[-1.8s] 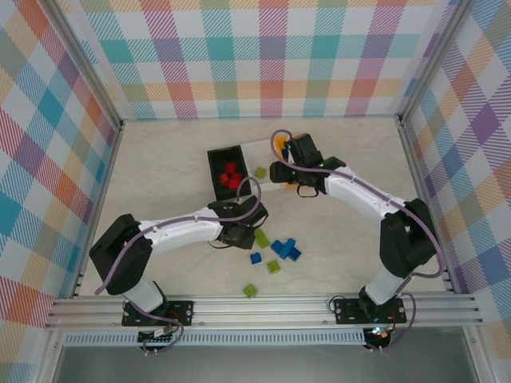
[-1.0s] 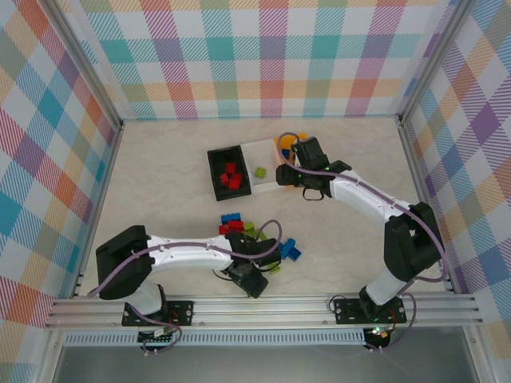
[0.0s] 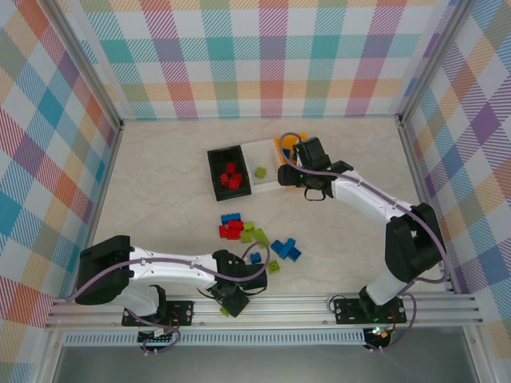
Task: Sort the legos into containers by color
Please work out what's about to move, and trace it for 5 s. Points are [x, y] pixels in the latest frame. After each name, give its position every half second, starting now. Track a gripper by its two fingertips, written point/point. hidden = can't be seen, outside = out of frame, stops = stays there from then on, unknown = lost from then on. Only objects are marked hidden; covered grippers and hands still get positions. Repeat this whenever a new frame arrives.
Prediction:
small green brick: [227, 310] hidden hidden hidden hidden hidden hidden [273, 177] [271, 179] [260, 185] [259, 186]
black bin: [228, 172] [228, 172] [228, 172] [228, 172] [228, 172] [228, 172] [228, 172] [228, 173] [225, 174] [215, 172] [215, 172]
white bin: [263, 166] [263, 166] [263, 166] [263, 166] [263, 166] [263, 166] [263, 166] [262, 166] [259, 168] [251, 172] [250, 172]
yellow bin: [296, 160] [296, 160] [296, 160] [296, 160] [296, 160] [296, 160] [296, 160] [296, 160] [293, 163] [286, 171] [285, 172]
small green brick: [260, 172] [260, 172] [260, 172] [260, 172] [260, 172] [260, 172] hidden hidden hidden [249, 176] [248, 176]
robot's left gripper: [217, 290]/[234, 306] [225, 286]/[242, 301] [216, 293]/[233, 308] [222, 302]/[232, 310] [230, 277]/[239, 282] [246, 186]/[256, 187] [260, 169]/[268, 169] [257, 165]/[275, 166] [238, 172]/[262, 171] [217, 194]/[242, 192] [198, 204]/[227, 198]
robot's right gripper: [283, 175]/[300, 175] [284, 177]/[301, 177] [284, 174]/[301, 174] [285, 173]/[303, 173] [288, 171]/[306, 172] [297, 174]/[315, 176] [308, 158]/[325, 162] [308, 137]/[322, 143] [303, 143]/[316, 149] [288, 169]/[302, 174] [265, 200]/[280, 198]

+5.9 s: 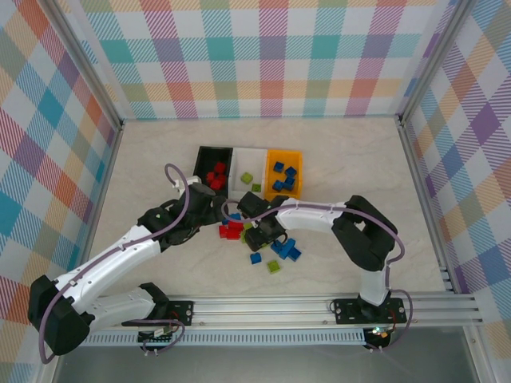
long green brick: [261, 238] [261, 238] hidden hidden [247, 166] stops
small red brick: [224, 231] [224, 231] [224, 231] [224, 231] hidden hidden hidden hidden hidden hidden [221, 164]
robot's left gripper: [190, 210]/[220, 204] [189, 211]/[219, 205] [190, 213]/[219, 207] [196, 220]/[224, 215] [207, 229]/[224, 228] [216, 230]/[228, 229] [216, 227]/[221, 227] [202, 178]/[207, 177] [203, 163]/[215, 160] [209, 167]/[238, 160] [208, 213]/[237, 209]
robot's right gripper: [254, 244]/[268, 235] [259, 240]/[266, 236] [259, 208]/[266, 205] [248, 158]/[255, 156] [245, 162]/[260, 160] [254, 165]/[269, 163] [254, 166]/[269, 164] [259, 170]/[274, 168] [269, 186]/[285, 184] [272, 227]/[289, 222] [286, 254]/[303, 250]

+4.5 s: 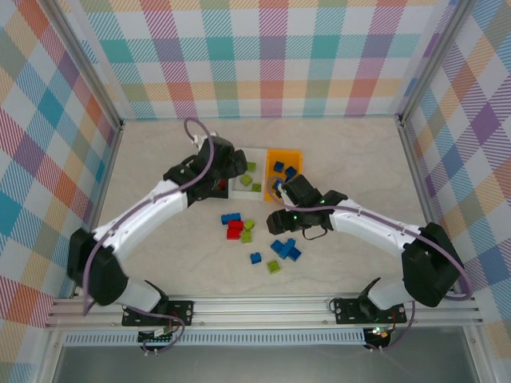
small blue brick: [294, 254] [294, 254] [293, 255] [293, 255] hidden hidden hidden [279, 176] stops
small green brick: [273, 266] [273, 266] [273, 266] [273, 266] [273, 266] [273, 266] [273, 266] [273, 266] [275, 267] [283, 270] [291, 273]
robot's left gripper: [208, 167]/[237, 159] [208, 213]/[237, 209] [207, 215]/[236, 210] [206, 214]/[235, 210] [204, 213]/[233, 209] [203, 213]/[233, 209] [207, 215]/[236, 211] [219, 231]/[245, 233] [239, 251]/[261, 261] [248, 255]/[263, 264] [249, 254]/[258, 259]
robot's right gripper: [272, 226]/[288, 222] [286, 254]/[303, 250] [281, 254]/[297, 249] [285, 248]/[303, 242] [288, 260]/[304, 253] [293, 256]/[300, 252] [285, 190]/[294, 189] [276, 168]/[290, 168] [280, 171]/[297, 172] [284, 179]/[301, 179] [285, 179]/[302, 179]

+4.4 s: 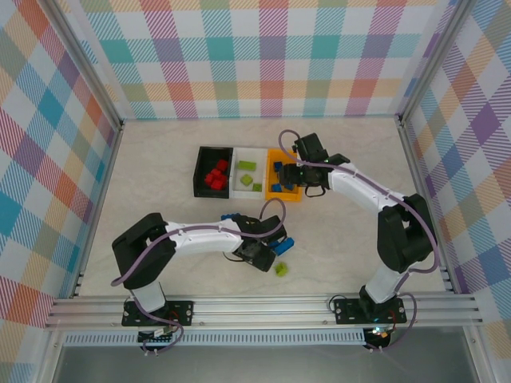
small green brick: [281, 269] [289, 272] [295, 274] stops
robot's left gripper: [247, 254]/[264, 263] [250, 256]/[258, 261] [261, 204]/[270, 206] [278, 168]/[288, 170] [263, 164]/[293, 167] [221, 201]/[251, 202] [215, 206]/[245, 206] [213, 209]/[243, 209] [209, 216]/[239, 215] [230, 236]/[254, 241] [237, 246]/[256, 252]
robot's right gripper: [284, 178]/[301, 178] [284, 179]/[301, 179] [297, 182]/[314, 183] [304, 195]/[321, 197] [280, 236]/[297, 233] [275, 251]/[298, 244] [274, 251]/[294, 241] [277, 241]/[292, 233] [279, 167]/[296, 166] [278, 165]/[299, 165] [284, 169]/[306, 169]

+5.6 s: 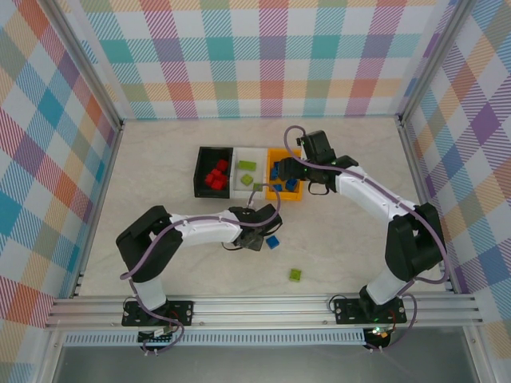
small blue brick: [272, 242] [272, 242] [272, 242] hidden hidden hidden hidden [281, 180] hidden hidden [281, 180]
small green brick: hidden hidden [249, 225] [249, 225] [249, 225] [249, 225] [249, 225] hidden [249, 225] [252, 232] [255, 244]
robot's left gripper: [240, 235]/[253, 240] [244, 234]/[252, 236] [243, 174]/[251, 173] [249, 170]/[268, 170] [241, 177]/[271, 177] [197, 225]/[227, 220] [193, 222]/[223, 217] [215, 222]/[241, 222] [248, 219]/[266, 225] [248, 217]/[261, 223] [246, 224]/[257, 229]
robot's right gripper: [284, 169]/[306, 169] [284, 169]/[306, 169] [288, 185]/[309, 186] [282, 209]/[303, 206] [271, 244]/[290, 236] [264, 246]/[277, 238] [268, 225]/[275, 221] [275, 166]/[292, 164] [283, 175]/[302, 174] [286, 180]/[306, 180] [290, 180]/[310, 180]

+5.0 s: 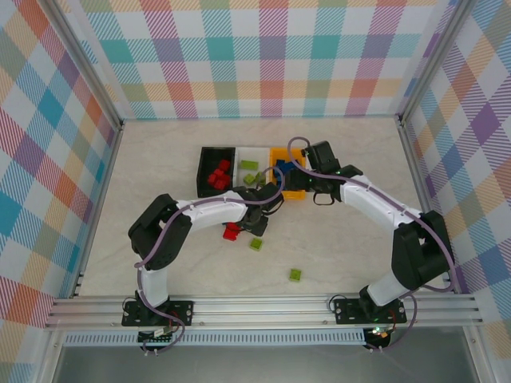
small green brick: [255, 244] hidden hidden hidden hidden [248, 185] stops
robot's left gripper: [246, 223]/[257, 229] [247, 236]/[268, 246] [249, 245]/[266, 254] [251, 242]/[259, 246] [252, 170]/[261, 171] [250, 170]/[274, 171] [237, 191]/[267, 193] [221, 208]/[251, 209] [220, 206]/[250, 208] [210, 207]/[241, 208] [202, 224]/[231, 224]
robot's right gripper: [290, 180]/[310, 180] [291, 181]/[310, 181] [292, 180]/[312, 181] [293, 180]/[312, 180] [295, 178]/[315, 180] [292, 217]/[312, 216] [290, 286]/[310, 280] [280, 282]/[299, 274] [283, 281]/[296, 275] [282, 265]/[289, 261] [253, 166]/[261, 165]

